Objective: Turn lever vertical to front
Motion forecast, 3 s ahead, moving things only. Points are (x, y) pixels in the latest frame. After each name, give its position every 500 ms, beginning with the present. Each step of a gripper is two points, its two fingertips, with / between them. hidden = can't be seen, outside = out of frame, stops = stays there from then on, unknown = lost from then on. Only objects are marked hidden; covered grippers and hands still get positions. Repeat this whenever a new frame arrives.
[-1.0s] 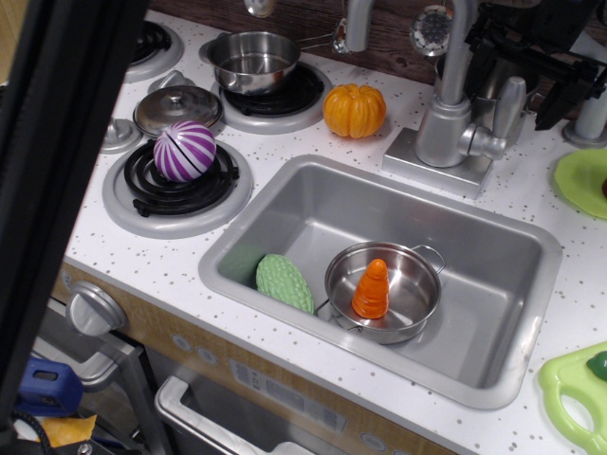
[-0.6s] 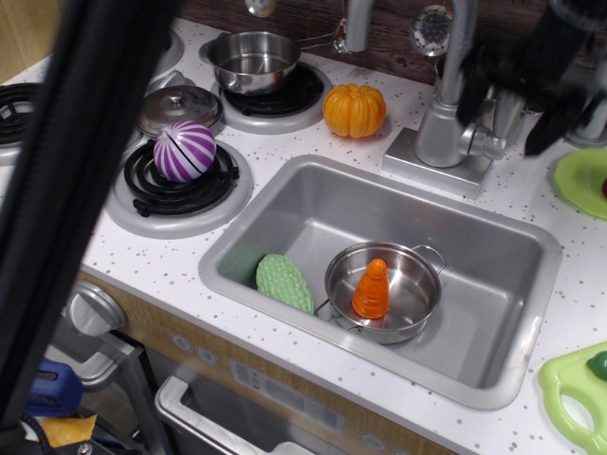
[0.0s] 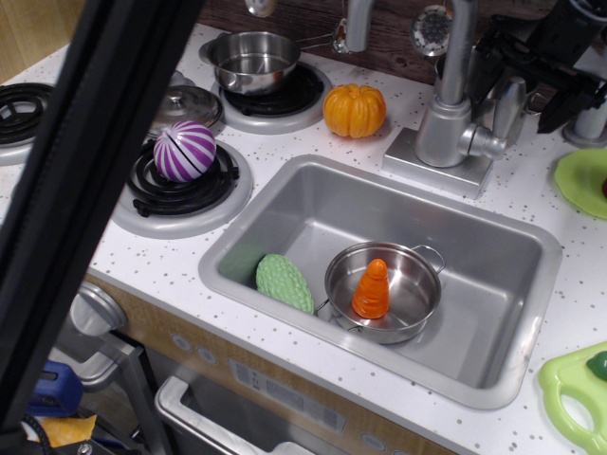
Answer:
silver faucet lever: (501, 120) (501, 120) (501, 120) (496, 130) (491, 139) hidden hidden
black robot gripper: (476, 101)/(542, 133) (489, 93)/(545, 119) (493, 99)/(524, 114) (487, 116)/(520, 128) (480, 134)/(517, 143) (476, 179)/(501, 185) (471, 225)/(485, 227)

